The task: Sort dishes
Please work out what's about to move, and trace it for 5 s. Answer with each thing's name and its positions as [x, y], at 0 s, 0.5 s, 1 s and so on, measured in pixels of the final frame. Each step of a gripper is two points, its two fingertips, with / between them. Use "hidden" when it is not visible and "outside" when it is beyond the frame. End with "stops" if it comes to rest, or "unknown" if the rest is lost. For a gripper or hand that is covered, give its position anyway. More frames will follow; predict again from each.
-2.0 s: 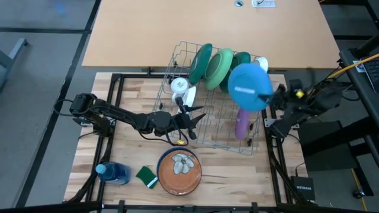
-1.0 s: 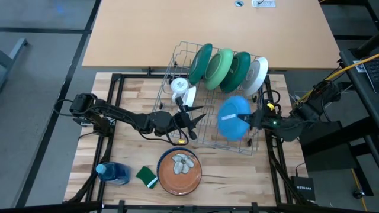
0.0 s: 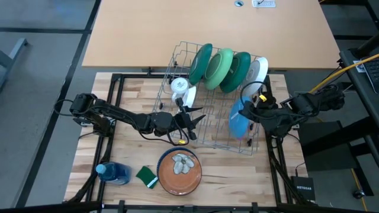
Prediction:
light blue plate: [240, 117] [237, 117] [235, 117] [234, 117] [234, 118] [235, 120] [236, 121] [235, 121] stops
robot's right gripper: [239, 112]/[240, 112] [236, 112]/[236, 113] [232, 113]/[233, 113] [231, 115]/[233, 115] [233, 115]/[236, 114] [235, 117]/[240, 116] [236, 118]/[241, 117] [234, 117]/[239, 116] [234, 116]/[239, 115] [232, 116]/[237, 115] [230, 114]/[235, 113]

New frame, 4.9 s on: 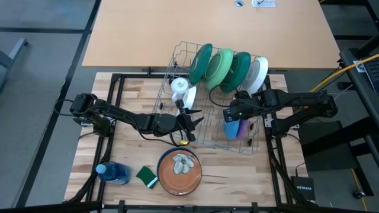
robot's left gripper: [202, 111]/[204, 117] [202, 111]/[204, 117] [193, 117]/[194, 124] [208, 132]/[207, 140] [222, 142]/[222, 149] [216, 144]/[215, 151] [210, 140]/[209, 147] [209, 138]/[208, 145] [209, 138]/[208, 144] [203, 135]/[202, 142] [188, 144]/[187, 151]
robot's right gripper: [230, 114]/[235, 113] [230, 114]/[235, 113] [232, 116]/[237, 114] [232, 116]/[237, 114] [232, 115]/[237, 113] [229, 114]/[234, 113] [229, 117]/[236, 115] [230, 120]/[238, 115] [234, 116]/[242, 111] [237, 116]/[244, 111] [231, 145]/[234, 136]

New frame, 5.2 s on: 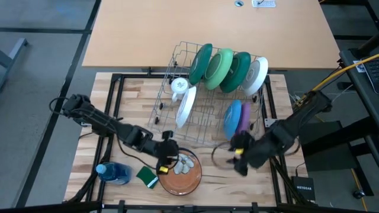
brown and black plate with flower pattern: [179, 173] [179, 173] [179, 173] [179, 173] [182, 173] [184, 173] [187, 173] [187, 174] [186, 174] [188, 172] [190, 173]
dark blue patterned dish: [178, 170] [178, 170] [178, 170] [178, 170] [180, 170] [182, 171] [184, 172] [185, 173] [185, 174] [187, 176] [184, 177]
robot's left gripper: [180, 152]/[179, 159] [160, 160]/[161, 165] [159, 162]/[161, 167] [160, 164]/[163, 168] [164, 167]/[166, 171] [166, 167]/[169, 170] [169, 168]/[170, 170] [169, 170]/[170, 172] [170, 169]/[172, 173] [174, 169]/[176, 171] [176, 170]/[176, 170]
robot's right gripper: [227, 160]/[229, 150] [210, 186]/[213, 175] [205, 191]/[208, 181] [203, 188]/[206, 178] [202, 186]/[206, 176] [201, 185]/[205, 175] [202, 186]/[206, 177] [202, 187]/[206, 178] [202, 186]/[206, 177] [202, 186]/[206, 177] [205, 189]/[210, 180]

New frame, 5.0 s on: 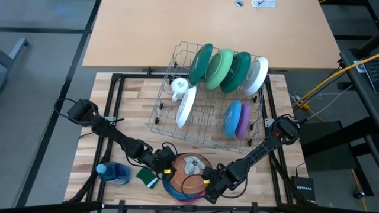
brown and black plate with flower pattern: [190, 173] [191, 168] [190, 159] [187, 143] [184, 131] [183, 131] [182, 129] [181, 125] [183, 121] [184, 118] [185, 117]
robot's left gripper: [176, 170]/[176, 170] [177, 163]/[177, 163] [177, 156]/[177, 156] [170, 136]/[170, 137] [163, 125]/[163, 125] [163, 124]/[163, 124] [164, 124]/[164, 124] [164, 125]/[165, 125] [167, 124]/[167, 124] stops
robot's right gripper: [205, 189]/[210, 180] [208, 188]/[212, 179] [213, 191]/[218, 183] [200, 184]/[204, 180] [195, 155]/[194, 158] [188, 139]/[186, 142] [184, 133]/[185, 135] [183, 128]/[184, 131] [184, 124]/[185, 127] [184, 123]/[184, 125] [185, 123]/[185, 124]

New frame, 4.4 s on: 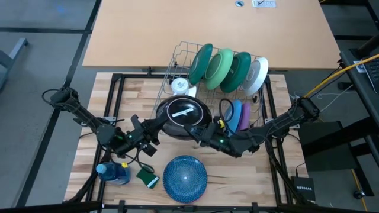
brown and black plate with flower pattern: [184, 118] [185, 117] [186, 117] [187, 116] [186, 113] [199, 109] [219, 105] [213, 113] [202, 123] [202, 117] [201, 112]
robot's left gripper: [168, 122]/[168, 122] [169, 123]/[169, 124] [168, 123]/[170, 125] [168, 123]/[170, 125] [168, 120]/[171, 126] [165, 117]/[169, 123] [164, 115]/[169, 122] [166, 118]/[170, 125] stops
robot's right gripper: [184, 123]/[185, 125] [185, 123]/[185, 124] [184, 124]/[185, 124] [184, 126]/[184, 126] [184, 125]/[184, 125] [192, 117]/[192, 116] [212, 117]/[212, 117] [218, 133]/[218, 132] [207, 125]/[208, 125] [204, 117]/[205, 117] [203, 109]/[204, 109]

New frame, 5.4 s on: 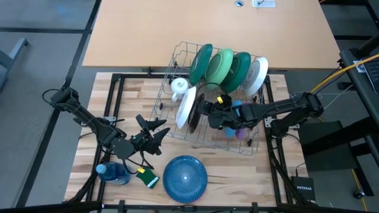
robot's left gripper: [167, 121]/[170, 127] [167, 121]/[170, 127] [166, 121]/[170, 128] [170, 148]/[169, 157] [166, 178]/[162, 184] [169, 178]/[164, 181] [171, 177]/[169, 179] [171, 179]/[171, 179] stops
robot's right gripper: [201, 105]/[203, 106] [201, 105]/[203, 106] [204, 109]/[206, 110] [206, 143]/[207, 143] [202, 178]/[204, 176] [202, 181]/[203, 179] [202, 181]/[203, 179] [202, 181]/[203, 179] [198, 187]/[199, 184] [196, 194]/[196, 190] [193, 194]/[193, 190]

